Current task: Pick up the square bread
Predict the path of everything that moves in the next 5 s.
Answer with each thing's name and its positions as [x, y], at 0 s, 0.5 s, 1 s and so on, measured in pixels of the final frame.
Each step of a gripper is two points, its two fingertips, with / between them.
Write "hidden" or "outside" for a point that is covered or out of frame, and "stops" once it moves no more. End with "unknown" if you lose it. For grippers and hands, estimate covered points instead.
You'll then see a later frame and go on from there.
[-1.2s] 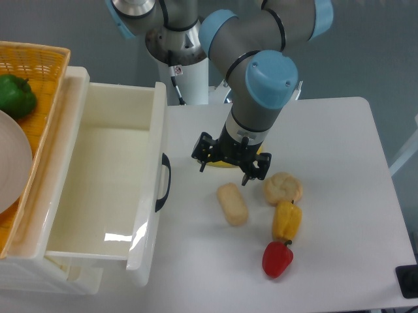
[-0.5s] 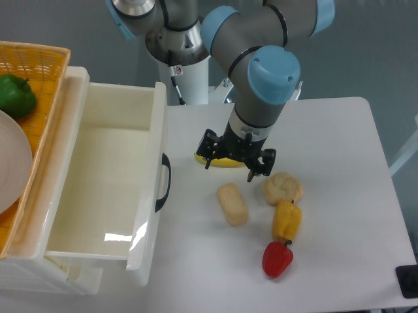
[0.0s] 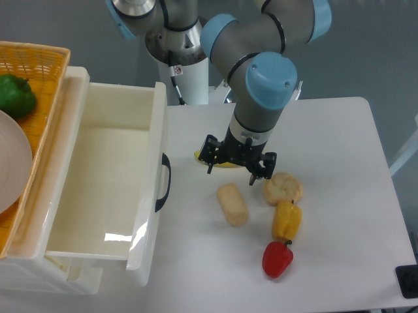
rectangular tan bread: [233, 204] [233, 204] [233, 204] [233, 204] [233, 204] [232, 204] [232, 205] [232, 205] [234, 207] [238, 206] [240, 195]
gripper: [249, 182]/[211, 171] [248, 186]/[211, 181] [246, 193]/[210, 188] [242, 199]/[208, 194] [245, 202]/[212, 198] [247, 203]/[214, 199] [247, 204]/[214, 200] [241, 206]/[221, 204] [232, 206]/[232, 206] [239, 211]/[239, 211] [242, 191]/[242, 191]

